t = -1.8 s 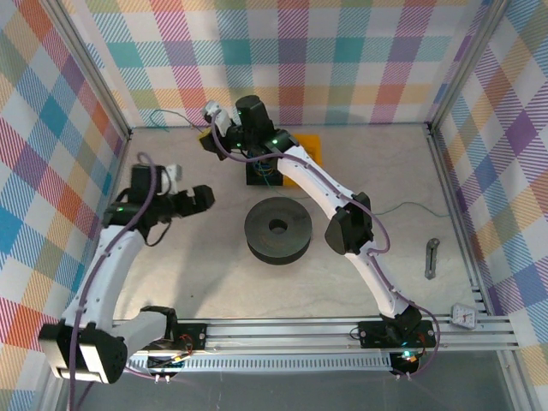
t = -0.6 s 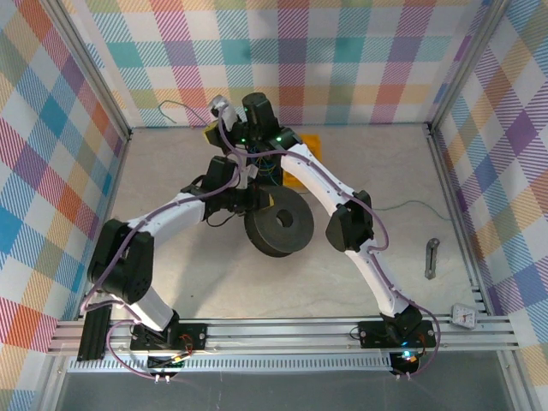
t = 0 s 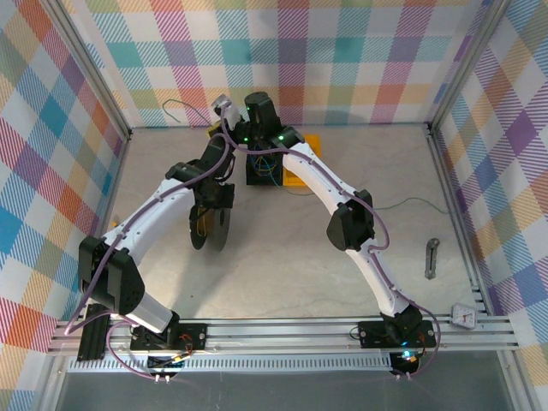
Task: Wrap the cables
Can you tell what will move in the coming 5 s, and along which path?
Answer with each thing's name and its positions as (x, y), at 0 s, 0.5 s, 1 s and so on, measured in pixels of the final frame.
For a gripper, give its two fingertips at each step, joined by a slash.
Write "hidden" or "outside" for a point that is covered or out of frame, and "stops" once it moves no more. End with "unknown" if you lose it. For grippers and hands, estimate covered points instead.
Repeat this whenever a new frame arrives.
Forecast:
dark grey cable spool: (211, 216) (210, 214) (204, 211) (196, 209) (192, 202) (190, 193) (188, 185) (188, 182) (189, 187) (191, 194) (193, 202)
thin green cable: (277, 183) (277, 183) (281, 186) (284, 190) (290, 199) (297, 211) (304, 223) (307, 231) stops
robot's left gripper: (223, 196)/(225, 197) (211, 187)/(230, 191) (164, 187)/(199, 189) (190, 210)/(191, 211) (170, 191)/(171, 191) (175, 180)/(176, 180) (173, 179)/(174, 178) (171, 172)/(175, 172) (168, 165)/(178, 164) (166, 162)/(181, 159) (173, 168)/(183, 165)
robot's right gripper: (207, 130)/(207, 129) (209, 130)/(209, 130) (210, 133)/(210, 133) (213, 143)/(213, 143) (215, 148)/(216, 147) (213, 156)/(213, 156) (219, 172)/(219, 172) (218, 182)/(218, 182) stops

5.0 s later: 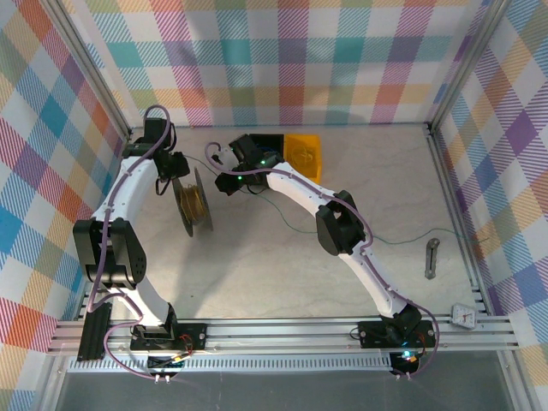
dark grey cable spool: (193, 202) (198, 199) (186, 187) (188, 183) (190, 183) (190, 185) (190, 188) (190, 188) (189, 185) (185, 191) (188, 199)
robot's left gripper: (173, 168)/(183, 165) (179, 169)/(180, 168) (170, 155)/(172, 154) (170, 149)/(171, 149) (170, 149)/(176, 148) (153, 137)/(168, 134) (167, 157)/(192, 153) (165, 162)/(189, 158) (165, 156)/(188, 151) (168, 156)/(184, 153) (168, 170)/(182, 168)

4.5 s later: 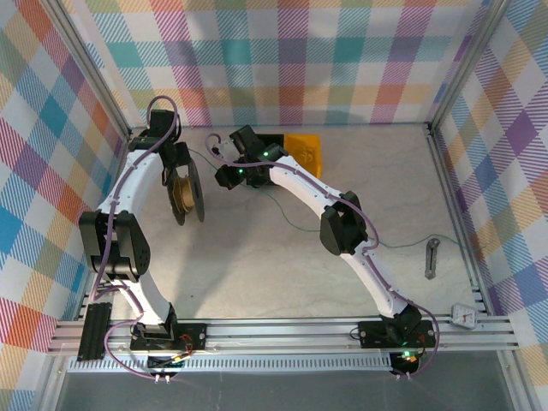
dark grey cable spool: (185, 191) (188, 199) (190, 201) (189, 200) (181, 159) (179, 148) (178, 144) (182, 157) (191, 157) (190, 135) (183, 134)
thin green cable: (307, 230) (308, 230) (308, 231) (307, 228) (298, 208) (294, 202) (292, 200) (297, 164) (299, 163) (287, 188) (274, 213)
robot's left gripper: (168, 156)/(184, 153) (168, 169)/(182, 167) (172, 174)/(176, 173) (174, 171)/(177, 171) (166, 132)/(169, 132) (158, 110)/(160, 109) (159, 111)/(162, 111) (161, 122)/(164, 121) (176, 126)/(178, 126) (169, 109)/(170, 108) (148, 109)/(150, 108)
robot's right gripper: (216, 178)/(217, 177) (216, 178)/(217, 178) (216, 179)/(217, 179) (216, 174)/(217, 174) (219, 160)/(231, 139) (265, 165)/(276, 143) (267, 163)/(270, 158) (270, 135)/(270, 135) (275, 139)/(275, 139) (263, 161)/(264, 161) (234, 177)/(234, 177)

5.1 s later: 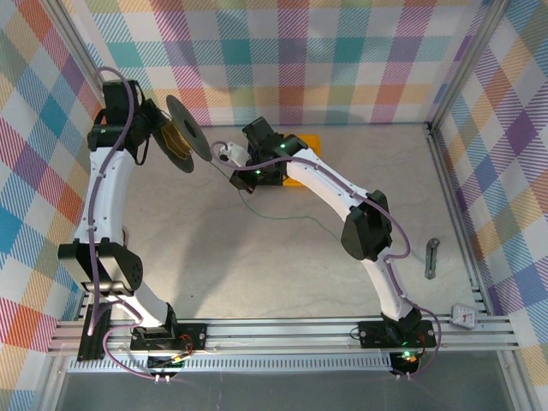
dark grey cable spool: (181, 134) (179, 171) (182, 172) (185, 173) (188, 173) (197, 177) (211, 194) (221, 207) (222, 187) (208, 165) (202, 164)
thin green cable: (271, 218) (268, 247) (268, 251) (268, 249) (267, 243) (267, 221) (263, 180) (260, 158) (264, 160) (260, 172) (251, 196)
robot's left gripper: (151, 111)/(153, 110) (153, 146)/(155, 145) (156, 146)/(158, 146) (162, 150)/(164, 149) (163, 145)/(165, 144) (170, 149)/(172, 148) (211, 163)/(213, 164) (210, 172)/(212, 172) (213, 148)/(215, 148) (176, 131)/(178, 130) (170, 132)/(173, 131)
robot's right gripper: (231, 181)/(231, 181) (223, 214)/(224, 210) (249, 217)/(253, 201) (266, 259)/(270, 246) (269, 259)/(269, 259) (254, 210)/(254, 209) (218, 147)/(218, 146) (246, 116)/(246, 116) (257, 140)/(257, 140) (252, 170)/(255, 166) (263, 199)/(267, 194)

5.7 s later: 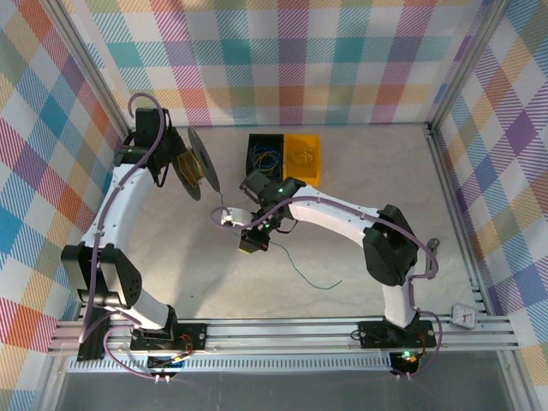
dark grey cable spool: (194, 164) (215, 177) (223, 194) (229, 204) (237, 202) (231, 197) (228, 193) (230, 166) (226, 157) (223, 160) (221, 163)
thin green cable: (240, 230) (248, 200) (253, 178) (259, 166) (266, 176) (262, 176) (258, 177) (251, 170) (247, 171) stops
robot's left gripper: (168, 137)/(170, 137) (192, 150)/(194, 149) (211, 160)/(213, 160) (226, 171)/(228, 172) (236, 169)/(238, 170) (227, 162)/(229, 163) (219, 158)/(220, 159) (210, 132)/(211, 132) (198, 128)/(200, 128) (193, 135)/(194, 134) (197, 134)/(199, 133)
robot's right gripper: (241, 246)/(241, 245) (223, 216)/(223, 215) (225, 165)/(225, 164) (251, 157)/(251, 156) (269, 177)/(270, 176) (280, 185)/(282, 182) (287, 190)/(288, 189) (279, 187)/(280, 187) (268, 190)/(268, 190) (264, 192)/(265, 192) (276, 180)/(277, 180)

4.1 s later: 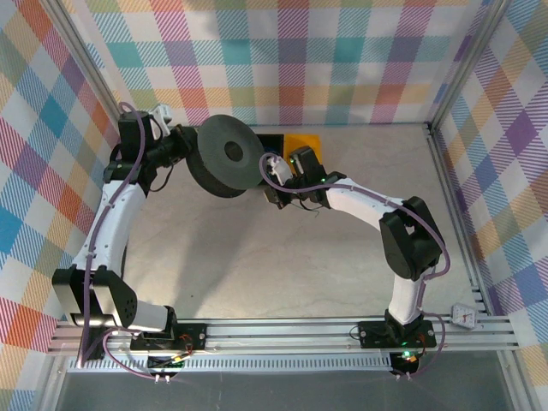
dark grey cable spool: (225, 156) (223, 161) (221, 162) (217, 156) (214, 149) (214, 158) (223, 193) (227, 207) (229, 209) stops
thin green cable: (247, 171) (246, 172) (244, 170) (241, 159) (233, 132) (233, 124) (246, 160) (252, 175) (254, 178) stops
robot's left gripper: (196, 131)/(198, 130) (194, 133)/(195, 132) (197, 133)/(198, 132) (193, 128)/(194, 127) (187, 117)/(189, 117) (189, 123)/(190, 123) (214, 157)/(216, 158) (225, 169)/(227, 170) (228, 171)/(230, 172) stops
robot's right gripper: (267, 191)/(267, 190) (264, 191)/(264, 190) (277, 181)/(280, 180) (281, 196)/(288, 192) (294, 208)/(297, 207) (302, 194)/(312, 192) (324, 162)/(336, 170) (319, 174)/(329, 185) (311, 185)/(318, 196) (308, 185)/(312, 193) (313, 185)/(313, 185)

